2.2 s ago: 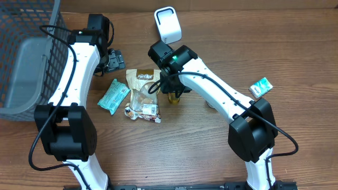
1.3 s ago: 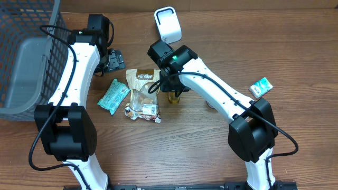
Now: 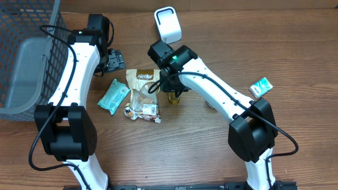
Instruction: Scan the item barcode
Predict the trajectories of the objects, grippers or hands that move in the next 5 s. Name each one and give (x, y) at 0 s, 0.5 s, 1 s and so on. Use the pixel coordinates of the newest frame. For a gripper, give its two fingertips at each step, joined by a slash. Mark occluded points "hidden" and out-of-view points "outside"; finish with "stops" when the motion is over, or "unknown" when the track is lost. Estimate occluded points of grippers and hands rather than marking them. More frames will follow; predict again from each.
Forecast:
yellow liquid bottle: (174, 92) (174, 92) (177, 88) (179, 84) (181, 85) (182, 86) (182, 86) (182, 86) (182, 86) (182, 86) (179, 89)
robot's right gripper: (172, 88)/(180, 88) (173, 88)/(180, 88) (175, 89)/(182, 89) (181, 78)/(187, 79) (192, 79)/(195, 80) (191, 78)/(193, 78) (190, 78)/(193, 78) (191, 78)/(193, 78) (190, 78)/(193, 78) (190, 78)/(193, 78) (186, 81)/(189, 81)

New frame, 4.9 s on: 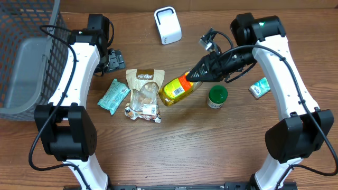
yellow liquid bottle: (180, 88) (175, 93) (175, 89) (179, 66) hidden (168, 9) (169, 9) (169, 9) (170, 9) (175, 9) hidden
robot's right gripper: (188, 80)/(190, 80) (175, 85)/(180, 85) (179, 84)/(186, 83) (179, 70)/(186, 69) (181, 30)/(189, 29) (165, 21)/(171, 17) (164, 16)/(168, 12) (166, 19)/(170, 15) (167, 20)/(170, 16) (171, 16)/(176, 12) (213, 25)/(221, 23)

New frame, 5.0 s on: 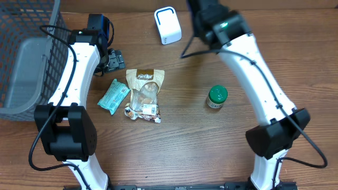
yellow liquid bottle: hidden (249, 51) (244, 71) (245, 73) (248, 74) (252, 75) (248, 74) stops
robot's right gripper: (213, 25)/(221, 23) (249, 46)/(257, 49) (246, 63)/(253, 65) (246, 65)/(253, 68) (256, 74)/(263, 76) (253, 69)/(260, 71) (249, 68)/(256, 70) (244, 67)/(259, 71) (240, 59)/(262, 66) (241, 48)/(262, 55) (216, 42)/(237, 45)

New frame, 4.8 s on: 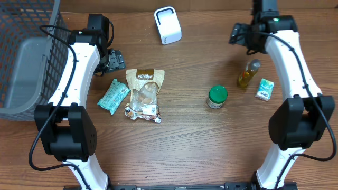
green-lidded jar: (217, 97) (217, 97) (217, 97) (217, 97) (217, 97) (214, 97) (209, 96) (198, 98) (189, 102) stops
robot's right gripper: (231, 41)/(253, 46) (201, 53)/(222, 54) (203, 72)/(228, 78) (210, 90)/(234, 97) (207, 93)/(230, 100) (209, 93)/(228, 99) (209, 93)/(224, 97) (191, 95)/(206, 97) (181, 101)/(197, 101) (176, 99)/(200, 99) (178, 98)/(202, 98)

